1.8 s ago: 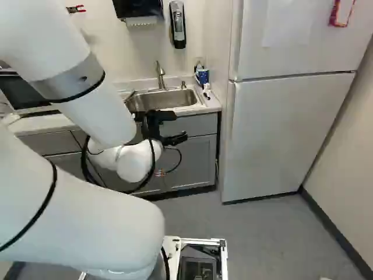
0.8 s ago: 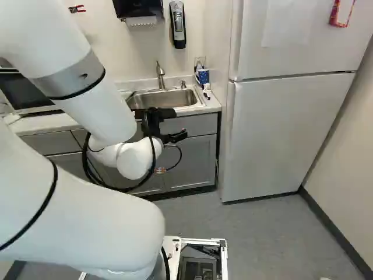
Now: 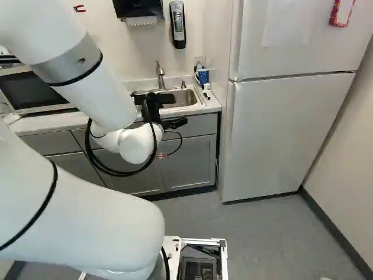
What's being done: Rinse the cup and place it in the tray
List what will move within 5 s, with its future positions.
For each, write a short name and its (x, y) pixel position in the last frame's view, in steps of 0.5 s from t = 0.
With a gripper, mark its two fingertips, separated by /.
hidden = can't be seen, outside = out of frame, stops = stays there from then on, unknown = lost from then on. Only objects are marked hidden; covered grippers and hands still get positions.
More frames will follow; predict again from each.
black robot gripper: (150, 124)/(186, 120) (149, 116)/(186, 112) (149, 107)/(185, 103) (148, 98)/(185, 95) (147, 90)/(185, 87) (145, 85)/(183, 82) (143, 80)/(181, 77) (141, 75)/(178, 72) (139, 70)/(177, 68) (137, 65)/(175, 63) (134, 59)/(173, 57)

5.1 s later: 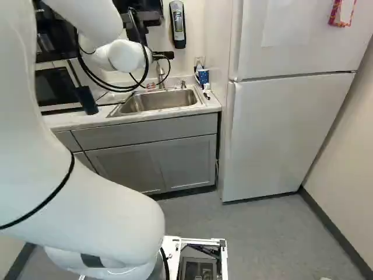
metal faucet lever handle: (158, 65) (158, 65) (158, 65) (158, 65) (158, 65) (158, 66) (161, 66) (167, 66) (173, 66) (179, 66) (186, 66)
black robot gripper: (134, 57)/(173, 55) (132, 50)/(171, 49) (131, 47)/(170, 45) stops

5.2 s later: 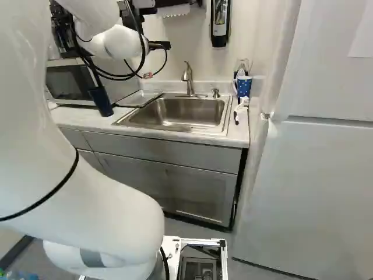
metal faucet lever handle: (188, 66) (194, 66) (200, 67) stops
black robot gripper: (131, 47)/(170, 45) (131, 47)/(170, 45) (131, 47)/(170, 45) (131, 47)/(170, 45) (135, 47)/(173, 45) (143, 51)/(180, 49) (152, 56)/(187, 55) (161, 61)/(195, 60) (169, 66)/(199, 64) (173, 68)/(200, 65) (175, 65)/(202, 62)

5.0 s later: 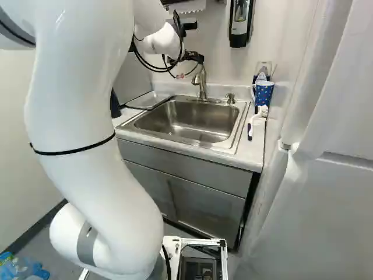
black robot gripper: (175, 65)/(202, 62) (175, 64)/(202, 61) (174, 63)/(202, 60) (174, 64)/(204, 62) (176, 70)/(206, 69) (176, 80)/(206, 80) (173, 92)/(203, 93) (172, 98)/(201, 99) (170, 99)/(198, 100) (162, 98)/(190, 98) (152, 95)/(181, 94)

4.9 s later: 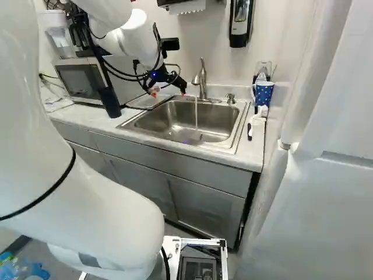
black robot gripper: (154, 96)/(183, 95) (144, 89)/(173, 87) (133, 82)/(163, 79) (120, 73)/(151, 71) (108, 71)/(141, 68) (98, 70)/(130, 65) (93, 72)/(124, 67) (91, 76)/(122, 71) (90, 79)/(121, 74) (90, 82)/(120, 76) (89, 85)/(119, 79)

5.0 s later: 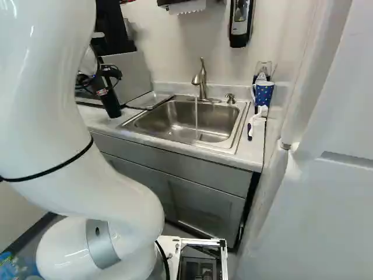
black robot gripper: (89, 85)/(119, 79) (90, 86)/(120, 80) (90, 87)/(121, 82) (91, 89)/(121, 84) (91, 91)/(122, 86) (92, 93)/(122, 88) (94, 96)/(123, 91) (95, 98)/(124, 93) (96, 100)/(124, 94) (97, 103)/(124, 97) (96, 106)/(124, 100)

